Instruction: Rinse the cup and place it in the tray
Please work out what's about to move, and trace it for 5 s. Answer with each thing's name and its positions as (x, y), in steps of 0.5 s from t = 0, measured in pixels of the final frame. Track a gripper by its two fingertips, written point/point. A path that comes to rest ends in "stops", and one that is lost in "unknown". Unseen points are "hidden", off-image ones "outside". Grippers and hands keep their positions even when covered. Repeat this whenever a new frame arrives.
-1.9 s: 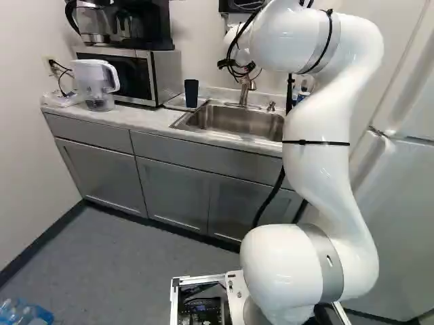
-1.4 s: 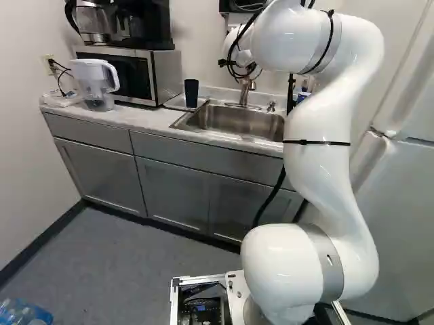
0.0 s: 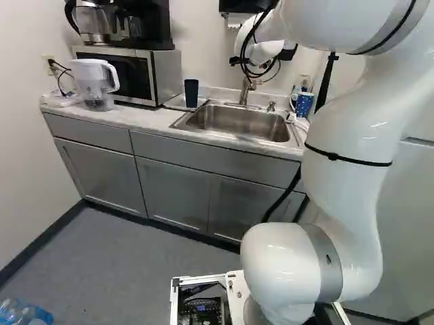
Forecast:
robot gripper: (232, 66)/(262, 69) (234, 73)/(265, 76) (236, 87)/(266, 90) (237, 100)/(267, 104) (236, 105)/(267, 109) stops

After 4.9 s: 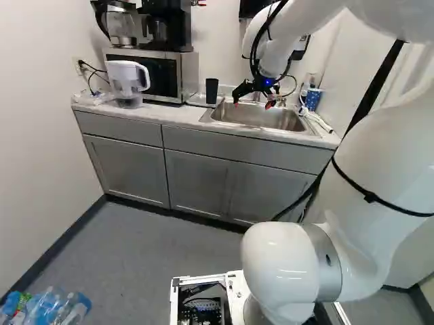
robot gripper: (236, 106)/(267, 108) (236, 106)/(267, 108) (236, 106)/(267, 108) (236, 106)/(266, 109) (235, 107)/(266, 110) (234, 110)/(265, 113) (231, 116)/(262, 120) (229, 124)/(259, 128) (226, 132)/(255, 136) (224, 139)/(253, 143) (223, 144)/(252, 148)

